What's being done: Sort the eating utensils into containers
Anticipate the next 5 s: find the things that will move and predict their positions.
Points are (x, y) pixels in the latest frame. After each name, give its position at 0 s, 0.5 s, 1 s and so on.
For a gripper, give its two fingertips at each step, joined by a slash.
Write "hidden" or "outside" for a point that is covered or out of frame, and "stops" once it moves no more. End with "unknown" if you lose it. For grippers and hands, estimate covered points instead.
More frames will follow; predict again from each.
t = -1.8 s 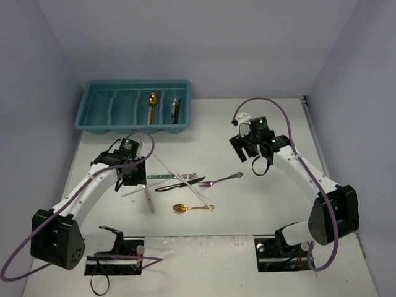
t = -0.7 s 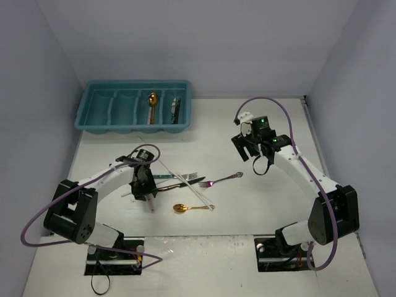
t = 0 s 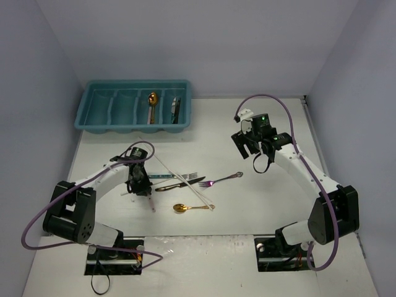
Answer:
pink-handled fork: (148, 192) (142, 158) (136, 135) (130, 122) (124, 108) (123, 105) (125, 108) stops
robot's left gripper: (147, 194)/(149, 193) (147, 172)/(149, 172) (123, 119)/(125, 119) (122, 103)/(124, 103) (120, 100)/(122, 100) (122, 110)/(129, 110) (111, 84)/(122, 84) (109, 120)/(124, 121) (122, 137)/(135, 138) stops
robot's right gripper: (243, 150)/(259, 140) (242, 149)/(258, 139) (239, 149)/(254, 138) (238, 149)/(254, 139) (238, 149)/(254, 139) (238, 150)/(253, 139) (237, 149)/(252, 139) (226, 174)/(230, 164) (227, 180)/(224, 171) (221, 185)/(217, 178) (217, 181)/(216, 178)

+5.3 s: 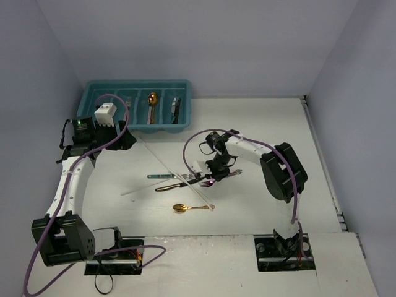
iridescent purple fork: (220, 178) (207, 159) (194, 145) (181, 134) (177, 127) (166, 128) (129, 117) (124, 109) (125, 109) stops
robot's left gripper: (122, 139)/(135, 139) (119, 135)/(133, 136) (139, 144)/(151, 142) (170, 143)/(182, 141) (174, 139)/(184, 138) (179, 142)/(180, 142) (134, 116)/(135, 116) (127, 116)/(128, 116) (126, 112)/(127, 112) (123, 112)/(131, 111) (101, 75)/(117, 75)
robot's right gripper: (217, 181)/(217, 180) (209, 170)/(209, 169) (193, 125)/(194, 124) (180, 123)/(181, 123) (175, 124)/(176, 125) (168, 127)/(172, 128) (196, 103)/(208, 105) (204, 118)/(217, 119) (204, 120)/(217, 120) (205, 122)/(218, 121) (198, 171)/(209, 158)

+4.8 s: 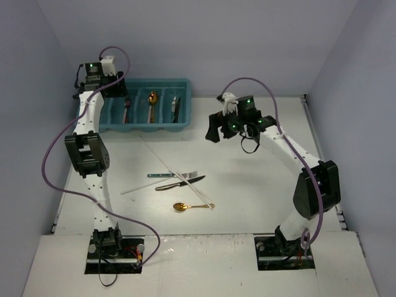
ornate gold spoon: (193, 208) (193, 208) (193, 208) (193, 208) (193, 208) (193, 208) (192, 207) (184, 205) (166, 203) (166, 172) (177, 122)
robot's left gripper: (117, 94)/(128, 94) (94, 103)/(114, 102) (106, 134)/(124, 132) (109, 139)/(126, 137) (110, 143)/(128, 140) (111, 144)/(128, 141) (109, 144)/(127, 141) (107, 144)/(125, 141) (107, 144)/(123, 139) (105, 146)/(120, 139) (141, 135)/(154, 132)
robot's right gripper: (206, 139)/(219, 132) (200, 189)/(204, 176) (191, 215)/(188, 208) (193, 219)/(189, 211) (196, 211)/(194, 204) (194, 210)/(192, 204) (192, 209)/(191, 204) (189, 208)/(189, 207) (164, 205)/(164, 204) (155, 174)/(155, 173) (181, 119)/(182, 119)

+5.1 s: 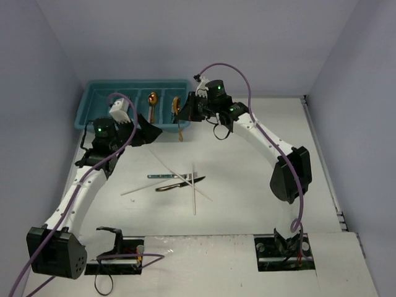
ornate gold spoon: (178, 119) (176, 115) (178, 124) (172, 122) (166, 118) (156, 108) (151, 103) (152, 108) (151, 111) stops
robot's left gripper: (147, 132)/(160, 129) (163, 131)/(175, 129) (164, 130)/(176, 128) (170, 130)/(180, 129) (173, 129)/(174, 129) (147, 111)/(148, 111) (152, 105)/(152, 105) (150, 106)/(157, 105) (140, 90)/(158, 88) (123, 124)/(141, 132) (150, 173)/(153, 182)
robot's right gripper: (177, 117)/(178, 118) (174, 113)/(175, 114) (176, 123)/(177, 123) (171, 117)/(172, 118) (166, 115)/(178, 119) (210, 107)/(225, 109) (216, 120)/(235, 116) (229, 131)/(248, 130) (228, 126)/(249, 119) (209, 145)/(226, 134) (211, 145)/(229, 136)

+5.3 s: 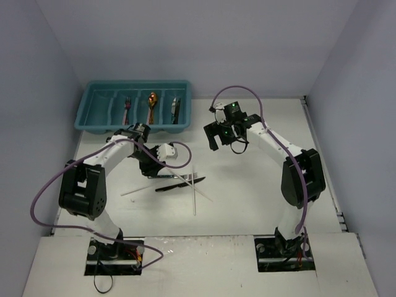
green-handled fork: (172, 176) (172, 176) (172, 176) (172, 176) (172, 174) (166, 162) (154, 140) (142, 115) (133, 99) (131, 101) (129, 104)
white chopstick: (194, 189) (194, 189) (194, 189) (194, 189) (194, 188) (193, 189) (200, 194) (212, 202) (220, 207) stops
robot's left gripper: (155, 169)/(156, 176) (158, 170)/(158, 175) (158, 175)/(157, 180) (158, 174)/(158, 179) (160, 175)/(160, 176) (153, 162)/(153, 164) (142, 153)/(143, 155) (132, 135)/(133, 137) (129, 108)/(131, 108) (130, 108)/(132, 108) (126, 118)/(127, 118)

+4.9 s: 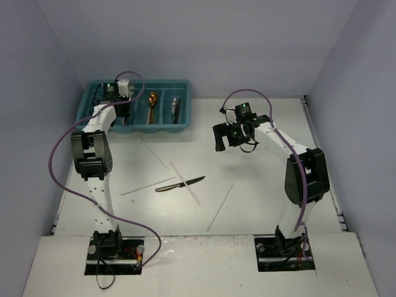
green-handled fork: (129, 103) (129, 109) stops
steel table knife: (180, 184) (180, 184) (180, 184) (180, 184) (180, 184) (180, 184) (180, 184) (180, 184) (184, 190) (190, 179) (179, 142)
white chopstick: (185, 183) (185, 183) (185, 183) (185, 183) (185, 183) (185, 183) (185, 183) (186, 183) (188, 185) (199, 177) (201, 166)
robot's left gripper: (127, 114)/(129, 115) (122, 120)/(132, 121) (117, 99)/(131, 101) (165, 170)/(169, 177) (166, 189)/(169, 196) (170, 183)/(172, 189) (173, 185)/(175, 190) (174, 186)/(175, 188) (178, 189)/(179, 191) (185, 190)/(185, 192) (178, 158)/(179, 160)
robot's right gripper: (217, 150)/(234, 144) (217, 150)/(234, 144) (214, 152)/(230, 144) (218, 160)/(233, 151) (233, 152)/(250, 147) stops

